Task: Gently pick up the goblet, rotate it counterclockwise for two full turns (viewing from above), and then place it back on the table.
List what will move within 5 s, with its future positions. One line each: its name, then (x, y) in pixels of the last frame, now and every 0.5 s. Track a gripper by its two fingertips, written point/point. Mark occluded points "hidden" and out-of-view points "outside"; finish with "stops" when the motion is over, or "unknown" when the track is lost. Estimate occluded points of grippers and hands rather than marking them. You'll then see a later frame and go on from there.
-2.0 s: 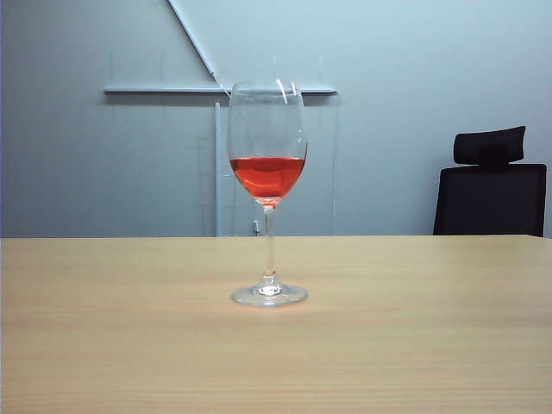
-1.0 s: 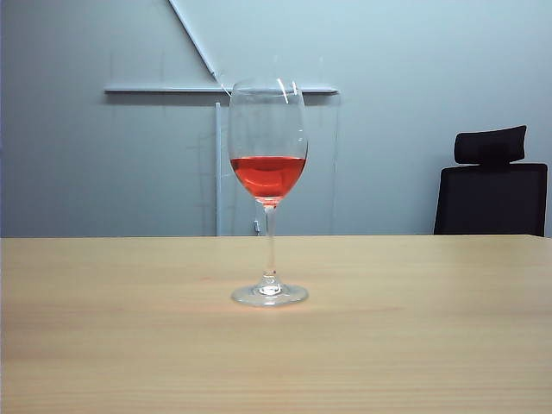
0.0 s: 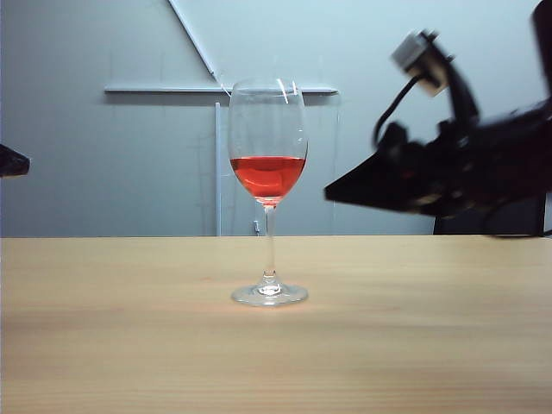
wine goblet with red liquid: (268, 185) (268, 185) (268, 185) (268, 185) (268, 185) (268, 185) (268, 184) (265, 182) (265, 178) (275, 155) (282, 143)
robot's left gripper: (28, 168)/(28, 168) (28, 168)/(28, 168) (28, 168)/(28, 168) (28, 168)/(28, 168) (28, 168)/(28, 168) (28, 168)/(28, 168) (28, 168)/(28, 168) (28, 168)/(28, 168) (28, 167)/(28, 167) (25, 151)/(25, 151) (25, 151)/(25, 151)
robot's right gripper: (324, 194)/(351, 198) (276, 218)/(301, 220) (256, 221)/(283, 223) (256, 217)/(282, 220) (252, 203)/(279, 208) (241, 215)/(267, 219) (240, 212)/(254, 214) (246, 217)/(250, 217) (247, 217)/(250, 217) (249, 173)/(251, 175) (261, 176)/(264, 178)

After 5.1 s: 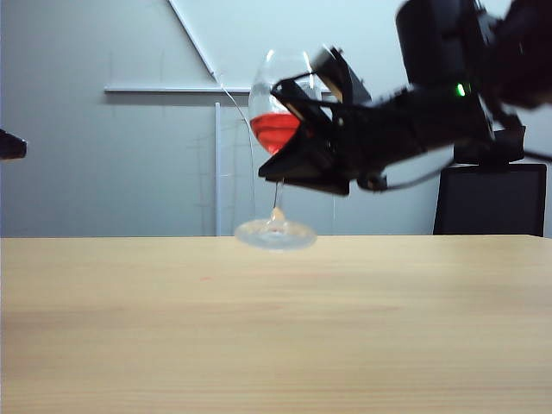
wine goblet with red liquid: (282, 143) (254, 96) (262, 74) (306, 108) (245, 95) (248, 53) (294, 77) (318, 142) (292, 165) (292, 177) (295, 183)
robot's right gripper: (264, 169)/(267, 172) (240, 132)/(243, 133) (251, 73)/(255, 76) (282, 148)/(286, 151) (251, 151)/(254, 152) (211, 29)/(214, 32) (295, 118)/(298, 120) (297, 193)/(301, 194) (279, 202)/(282, 202) (279, 217)/(282, 217) (282, 222)/(288, 222)

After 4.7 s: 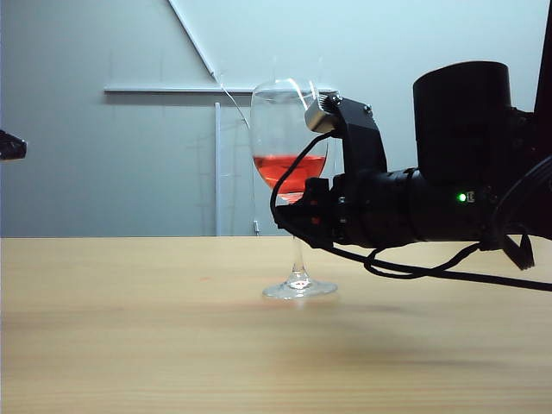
robot's left gripper: (25, 151)/(25, 151) (25, 151)/(25, 151) (24, 152)/(24, 152) outside outside stops
robot's right gripper: (279, 218)/(282, 218) (278, 223)/(293, 223) (288, 224)/(317, 222) (363, 170)/(402, 171) (445, 90)/(445, 90) (507, 7)/(507, 7) outside outside outside outside outside

